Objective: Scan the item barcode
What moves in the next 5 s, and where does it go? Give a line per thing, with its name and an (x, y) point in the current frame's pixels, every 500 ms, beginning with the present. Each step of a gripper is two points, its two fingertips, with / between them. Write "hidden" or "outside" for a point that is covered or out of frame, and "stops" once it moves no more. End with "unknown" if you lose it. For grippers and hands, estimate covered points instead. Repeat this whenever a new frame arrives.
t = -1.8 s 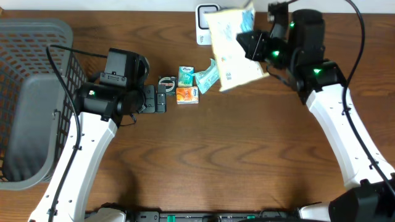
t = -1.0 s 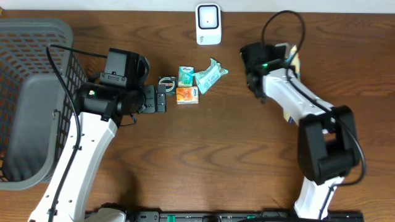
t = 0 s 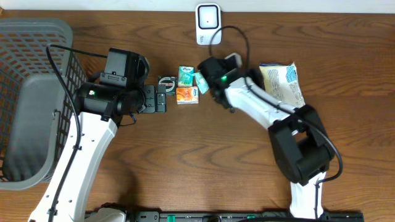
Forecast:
yellow snack bag: (284, 93) (284, 93) (278, 94) (254, 82) (263, 93) (274, 104) (274, 104) (273, 99) (244, 51) (207, 20) (210, 15)
robot's right gripper: (243, 86)/(262, 77) (267, 90)/(286, 83) (273, 92)/(273, 92) (245, 72)/(245, 72) (264, 91)/(264, 91) (293, 91)/(300, 96) (262, 96)/(289, 99) (268, 104)/(276, 105) (241, 50)/(243, 50) (207, 3)/(209, 2) (205, 3)/(207, 2)

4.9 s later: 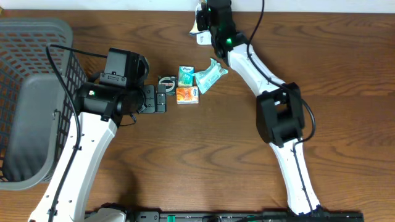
yellow snack bag: (206, 15) (228, 14) (315, 36) (355, 38) (365, 36) stops
robot's right gripper: (204, 4)/(207, 4) (222, 6)/(224, 5) (328, 16)/(337, 16) (324, 33)/(354, 36) (256, 45)/(278, 47) (203, 60)/(217, 59) (201, 76)/(208, 75) (219, 78)/(226, 78) (209, 76)/(216, 75) (246, 79)/(256, 78) (214, 70)/(219, 70)

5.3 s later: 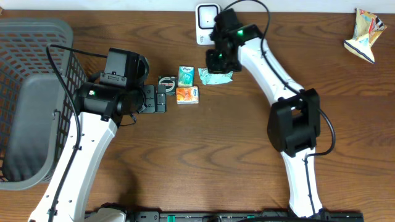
light teal wipes packet: (215, 76) (215, 76) hidden hidden (217, 75) (210, 77) (204, 79) (203, 80) (205, 82) (209, 84) (214, 85)
robot's right gripper: (210, 70)/(211, 70) (204, 76)/(204, 76) (222, 87)/(222, 87) (212, 58)/(233, 57) (218, 69)/(227, 72) (208, 72)/(208, 72) (206, 69)/(221, 74) (197, 76)/(207, 76) (203, 75)/(203, 75) (220, 83)/(220, 83) (214, 81)/(228, 85)

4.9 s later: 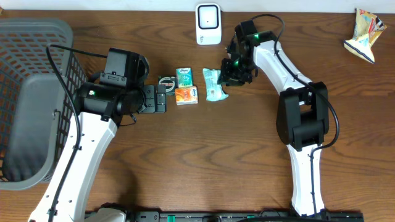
light teal wipes packet: (214, 85) (212, 86) (216, 82) (220, 78) (219, 68) (214, 54) (210, 41) (211, 41) (213, 43) (234, 58) (255, 80)
robot's right gripper: (219, 82)/(226, 84) (209, 76)/(230, 81) (200, 78)/(212, 79) (209, 79)/(209, 79) (225, 36)/(225, 36) (203, 23)/(203, 23) (206, 26)/(206, 26) (208, 31)/(208, 31) (212, 33)/(212, 33) (230, 49)/(230, 49) (269, 76)/(269, 76)

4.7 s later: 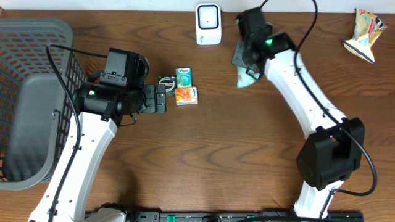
light teal wipes packet: (248, 68) (260, 88) (270, 104) (270, 104) (270, 104) (266, 104) (244, 97) (222, 106) (256, 104) stops
robot's right gripper: (248, 59)/(248, 59) (273, 83)/(273, 83) (263, 92)/(271, 93) (244, 84)/(261, 82) (251, 103)/(276, 94) (265, 100)/(265, 100) (237, 93)/(237, 93) (221, 104)/(222, 105) (254, 101)/(261, 106) (268, 90)/(285, 95) (256, 90)/(273, 96)

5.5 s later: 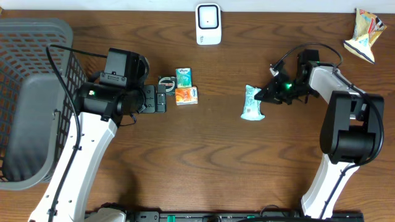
light teal wipes packet: (252, 103) (253, 103) (253, 103) (254, 103) (254, 103) (253, 104) (237, 56) (219, 20) (209, 7) hidden hidden
robot's right gripper: (257, 97)/(257, 97) (275, 84)/(275, 84) (268, 83)/(268, 83) (237, 99)/(245, 97) (242, 91)/(260, 85) (250, 108)/(258, 107) (240, 63)/(243, 62) (213, 13)/(216, 13) (214, 11)/(217, 10) (206, 13)/(209, 11) (239, 18)/(242, 17)

